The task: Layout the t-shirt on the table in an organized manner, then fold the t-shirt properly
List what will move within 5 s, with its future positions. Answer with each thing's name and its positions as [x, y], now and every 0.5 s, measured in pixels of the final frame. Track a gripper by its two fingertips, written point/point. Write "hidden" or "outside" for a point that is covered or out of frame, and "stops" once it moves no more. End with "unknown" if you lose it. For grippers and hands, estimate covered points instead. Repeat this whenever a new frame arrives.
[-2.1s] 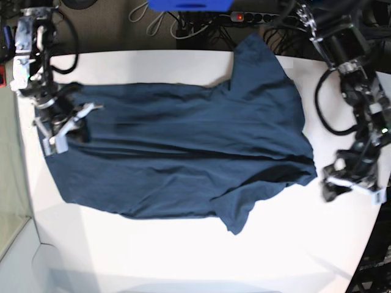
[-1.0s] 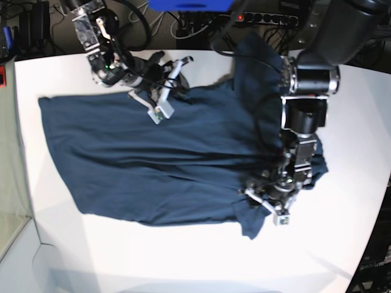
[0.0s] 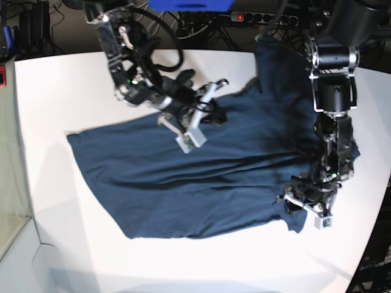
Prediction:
dark blue t-shirt: [220, 159] [219, 158] [219, 156] [208, 157] [189, 159] [184, 161] [182, 167] [181, 158] stops
robot's left gripper: [304, 209]/[287, 212] [319, 200]/[303, 203] [334, 185]/[319, 188] [339, 168]/[323, 170] [353, 180]/[337, 184] [272, 194]/[255, 196] [305, 171]/[289, 171] [306, 121]/[288, 121] [301, 178]/[282, 180] [263, 185]/[246, 187] [281, 177]/[281, 177]
robot's right gripper: [226, 119]/[225, 119] [278, 85]/[277, 85] [231, 92]/[230, 92] [153, 132]/[152, 132] [107, 166]/[106, 166] [153, 137]/[152, 137] [125, 140]/[125, 140] [105, 160]/[105, 160] [113, 159]/[113, 159] [150, 122]/[149, 122] [109, 126]/[109, 126]

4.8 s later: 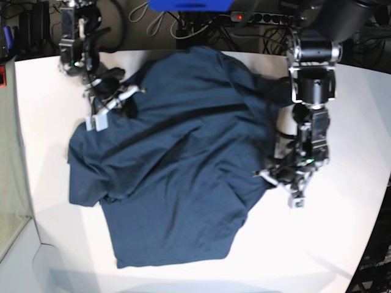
dark blue t-shirt: [181, 156] [183, 158] [187, 156] [194, 150] [193, 150] [183, 155] [173, 160] [162, 165] [160, 166] [157, 167] [154, 168]
robot's left gripper: [277, 180]/[267, 181] [285, 163]/[285, 163] [291, 100]/[291, 100] [324, 116]/[324, 116] [332, 150]/[319, 157] [276, 204]/[263, 209] [280, 206]/[266, 209] [286, 197]/[272, 200] [317, 187]/[303, 191] [333, 159]/[319, 162] [332, 165]/[319, 169]
robot's right gripper: [132, 118]/[131, 118] [80, 132]/[80, 131] [75, 145]/[74, 145] [92, 147]/[91, 147] [141, 105]/[141, 105] [165, 94]/[164, 94] [112, 103]/[111, 103] [73, 142]/[73, 142] [86, 162]/[86, 162] [176, 133]/[176, 133] [154, 113]/[153, 113]

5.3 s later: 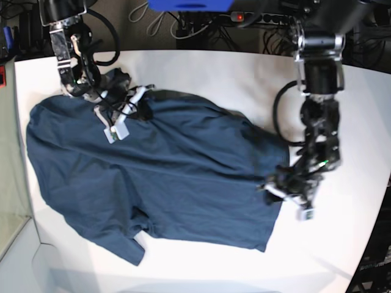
dark blue t-shirt: [152, 167] [150, 167] [148, 172] [145, 176] [143, 178] [141, 169] [141, 168] [143, 168] [150, 168] [157, 169] [160, 170]
robot's left gripper: [281, 200]/[266, 202] [275, 205]/[260, 207] [274, 207]/[259, 208] [275, 206]/[260, 207] [281, 204]/[266, 205] [285, 219]/[270, 220] [265, 200]/[250, 198] [269, 194]/[254, 193] [281, 193]/[266, 191] [293, 197]/[279, 195] [309, 195]/[295, 197]
robot's right gripper: [147, 115]/[146, 115] [132, 111]/[131, 111] [95, 139]/[95, 139] [165, 141]/[164, 141] [173, 115]/[172, 116] [119, 108]/[118, 108] [147, 115]/[146, 116] [158, 92]/[154, 94] [168, 88]/[164, 89] [206, 60]/[185, 72] [210, 65]/[189, 76]

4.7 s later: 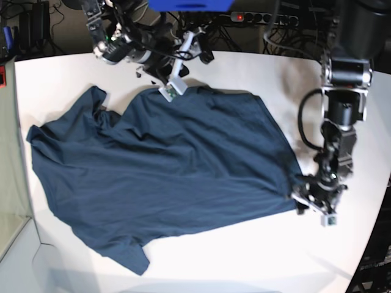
dark blue t-shirt: [159, 170] [160, 170] [160, 170] [159, 173] [156, 178] [150, 182] [144, 184] stops
robot's left gripper: [312, 213]/[298, 215] [310, 192]/[296, 194] [317, 159]/[302, 159] [310, 135]/[294, 132] [296, 111]/[280, 107] [293, 94]/[277, 90] [294, 99]/[278, 95] [290, 100]/[274, 96] [288, 99]/[272, 96] [289, 102]/[273, 98] [289, 104]/[274, 101]
robot's right gripper: [210, 58]/[189, 71] [218, 72]/[197, 81] [221, 87]/[201, 95] [217, 106]/[209, 109] [220, 162]/[219, 163] [203, 201]/[198, 202] [203, 192]/[196, 193] [238, 193]/[217, 199] [235, 185]/[215, 188] [225, 179]/[224, 179] [241, 190]/[240, 190]

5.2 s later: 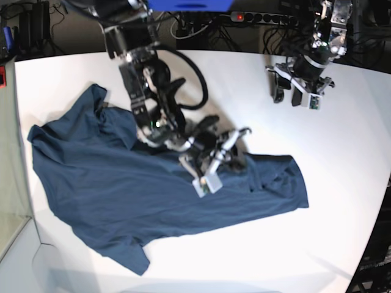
dark blue t-shirt: [144, 186] [159, 172] [168, 159] [169, 157] [171, 153] [171, 153] [171, 139] [172, 137] [173, 137] [177, 140] [190, 149]
robot's left gripper: [290, 105]/[275, 101] [349, 119]/[334, 120] [369, 140]/[354, 142] [369, 161]/[354, 163] [311, 193]/[296, 197] [280, 199]/[267, 203] [290, 202]/[276, 206] [292, 215]/[278, 218] [287, 193]/[273, 194] [302, 185]/[289, 189] [300, 241]/[286, 244]
robot's right gripper: [247, 167]/[245, 167] [269, 113]/[268, 114] [287, 90]/[286, 91] [300, 66]/[286, 85] [199, 133]/[180, 143] [194, 107]/[184, 112] [201, 52]/[193, 62] [198, 77]/[189, 88] [178, 108]/[168, 116] [171, 112]/[160, 119] [149, 119]/[138, 125]

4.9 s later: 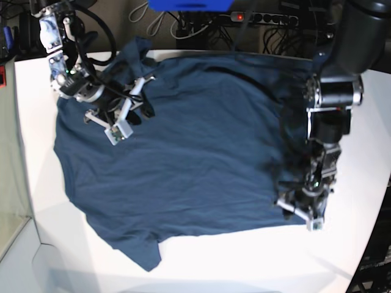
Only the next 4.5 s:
dark blue t-shirt: [189, 148] [191, 149] [192, 150] [194, 150] [197, 146] [197, 146] [198, 145] [191, 145] stops
robot's left gripper: [299, 222]/[284, 225] [304, 210]/[289, 212] [283, 149]/[269, 151] [294, 155]/[281, 158] [295, 157]/[282, 160] [296, 155]/[283, 158] [296, 153]/[283, 157] [299, 126]/[284, 126] [340, 93]/[326, 96] [366, 130]/[353, 135]
robot's right gripper: [152, 117]/[140, 124] [136, 114]/[125, 119] [133, 111]/[122, 115] [107, 75]/[96, 81] [94, 58]/[85, 67] [88, 116]/[77, 120] [101, 135]/[91, 137] [86, 165]/[77, 165] [84, 169]/[75, 168] [84, 169]/[75, 168]

